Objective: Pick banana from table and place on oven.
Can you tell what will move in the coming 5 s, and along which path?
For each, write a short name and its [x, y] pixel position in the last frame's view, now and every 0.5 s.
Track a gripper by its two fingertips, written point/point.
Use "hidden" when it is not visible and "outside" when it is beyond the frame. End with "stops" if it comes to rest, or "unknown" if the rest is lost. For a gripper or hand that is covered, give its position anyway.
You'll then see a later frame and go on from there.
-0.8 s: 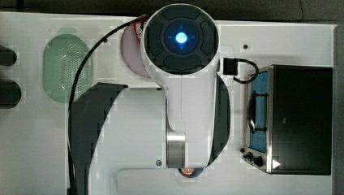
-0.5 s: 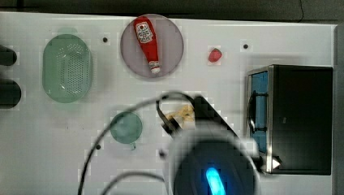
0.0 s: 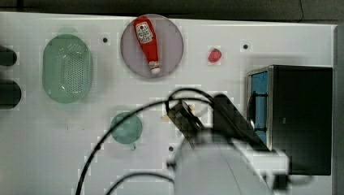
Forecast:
peeled toy banana: [182, 116] [182, 116] [182, 116] [182, 116] [182, 116] [180, 115] [179, 112] [181, 107] hidden hidden [310, 137]
gripper: [210, 144]/[184, 111] [197, 123]/[179, 101] [194, 124]/[178, 106] [190, 127]/[176, 110] [188, 122]/[179, 110] [182, 119]/[175, 112] [186, 118]/[179, 109] [194, 117]/[184, 105] [236, 115]/[226, 103] [305, 137]/[297, 128] [342, 153]/[320, 135]

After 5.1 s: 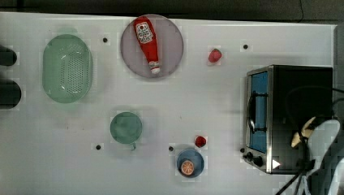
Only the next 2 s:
peeled toy banana: [309, 132] hidden hidden hidden [319, 127]
gripper: [340, 150]/[316, 129] [320, 128]/[292, 110] [266, 129]/[237, 106] [211, 140]/[180, 105] [201, 145]/[172, 111]

